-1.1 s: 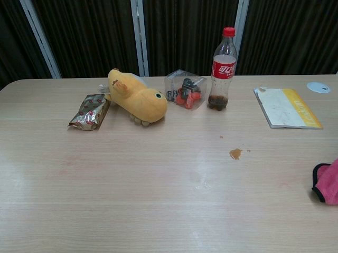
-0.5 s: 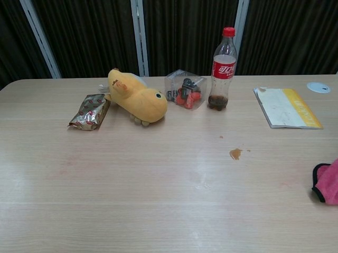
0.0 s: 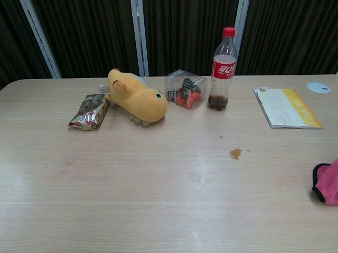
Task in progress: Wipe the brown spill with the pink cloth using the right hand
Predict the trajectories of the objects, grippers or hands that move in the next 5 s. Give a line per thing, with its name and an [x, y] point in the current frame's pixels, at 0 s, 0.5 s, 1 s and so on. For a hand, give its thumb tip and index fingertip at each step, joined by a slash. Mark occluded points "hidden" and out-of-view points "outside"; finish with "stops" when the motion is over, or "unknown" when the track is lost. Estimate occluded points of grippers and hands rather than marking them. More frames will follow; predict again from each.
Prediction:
pink cloth with black trim: [330, 182] [330, 182] [330, 182] [327, 181] [317, 175] [301, 165] [274, 160] [236, 163] [213, 164] [229, 147] [263, 141]
right robot hand: outside outside outside outside outside [311, 163]/[304, 141] [275, 157]/[269, 137] [236, 162]/[232, 143] [214, 162]/[210, 141] [231, 140]/[227, 122] [267, 135]/[264, 116]

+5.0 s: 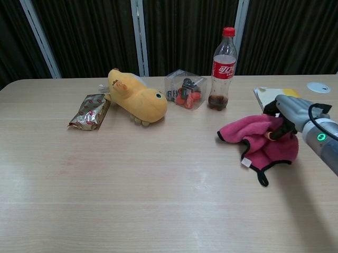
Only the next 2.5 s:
pink cloth with black trim: [263, 141] [297, 128] [319, 120] [320, 134] [311, 148] [309, 151]
right robot hand: [267, 135]/[264, 116] [306, 120]/[304, 101] [331, 108]/[330, 86] outside outside outside

